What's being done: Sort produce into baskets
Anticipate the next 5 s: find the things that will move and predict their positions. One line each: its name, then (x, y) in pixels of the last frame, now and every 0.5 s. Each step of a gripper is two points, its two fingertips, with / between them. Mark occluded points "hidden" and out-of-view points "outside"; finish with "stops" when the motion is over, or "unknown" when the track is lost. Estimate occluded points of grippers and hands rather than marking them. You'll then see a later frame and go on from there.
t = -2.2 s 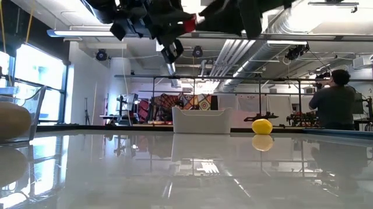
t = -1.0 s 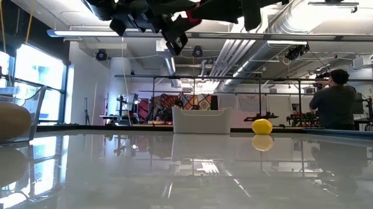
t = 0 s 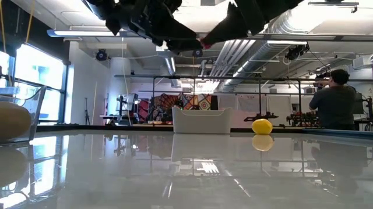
small red produce piece: (206, 43) (265, 59) hidden hidden hidden hidden hidden hidden hidden hidden hidden
yellow lemon: (262, 127) (262, 127) (262, 127) (262, 127) (262, 127) (262, 127) (262, 127) (262, 127) (262, 127) (259, 127) (255, 127)
robot's left gripper: (202, 45)/(194, 36) (201, 41)/(195, 33) (198, 38)/(193, 32) (199, 28)/(195, 21) (200, 29)/(195, 20) (195, 39)/(191, 33) (170, 27)/(168, 26) (165, 38)/(163, 36) (163, 33)/(161, 31) stops
robot's right gripper: (204, 41)/(207, 39) (264, 55)/(265, 60) outside outside outside outside (310, 80)/(317, 78) (264, 114)/(269, 111) (263, 119)/(273, 114) (261, 128)/(273, 125) (253, 129)/(266, 128)

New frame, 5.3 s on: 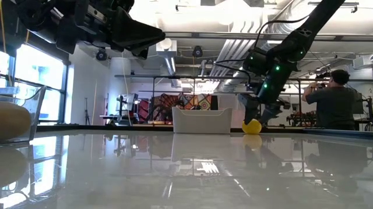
yellow lemon: (252, 127) (252, 127) (250, 127) (237, 97) (224, 67) (213, 40) (208, 27) (206, 22) (207, 21) (206, 27) (190, 25)
robot's left gripper: (163, 33)/(161, 31) (163, 33)/(161, 31) (163, 33)/(161, 31) (162, 44)/(160, 43) (160, 34)/(154, 36) (166, 2)/(152, 2) (194, 9)/(186, 14) (192, 14)/(183, 19) (192, 7)/(182, 10) (190, 6)/(185, 7) (184, 12)/(178, 14)
robot's right gripper: (246, 125)/(260, 125) (247, 126)/(260, 125) (246, 129)/(256, 127) (251, 124)/(257, 123) (233, 73)/(234, 80) (215, 33)/(211, 50) (212, 24)/(208, 42) (209, 13)/(203, 35) (211, 13)/(204, 37) (211, 16)/(204, 40) (208, 19)/(199, 45)

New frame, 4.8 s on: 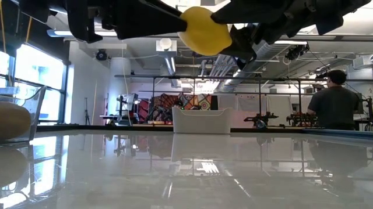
yellow lemon: (205, 31) (168, 16) (146, 6) hidden hidden hidden hidden hidden hidden hidden hidden
robot's left gripper: (187, 15)/(181, 17) (168, 4)/(160, 6) outside outside outside outside outside (64, 45)/(56, 42) (171, 29)/(171, 29) (174, 42)/(174, 42) (174, 37)/(174, 37)
robot's right gripper: (210, 24)/(203, 48) (198, 17)/(190, 34) (186, 29)/(182, 38) (187, 51)/(187, 54) (188, 52)/(188, 54) (188, 54)/(188, 56) (189, 56)/(189, 57) (193, 70)/(193, 70) (209, 67)/(209, 67) (247, 64)/(247, 64) (268, 68)/(268, 68)

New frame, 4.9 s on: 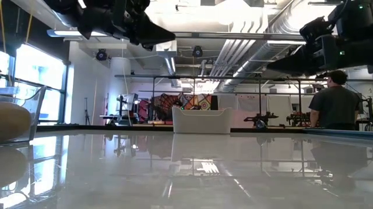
robot's left gripper: (174, 37)/(174, 37) (172, 30)/(172, 30) (155, 45)/(155, 45) (119, 44)/(119, 44) (101, 50)/(101, 50) (100, 53)/(100, 53) (102, 62)/(102, 62) stops
robot's right gripper: (266, 66)/(266, 66) (276, 68)/(276, 68) (283, 76)/(283, 76) (285, 65)/(285, 65) (283, 68)/(283, 68) (283, 72)/(283, 72) stops

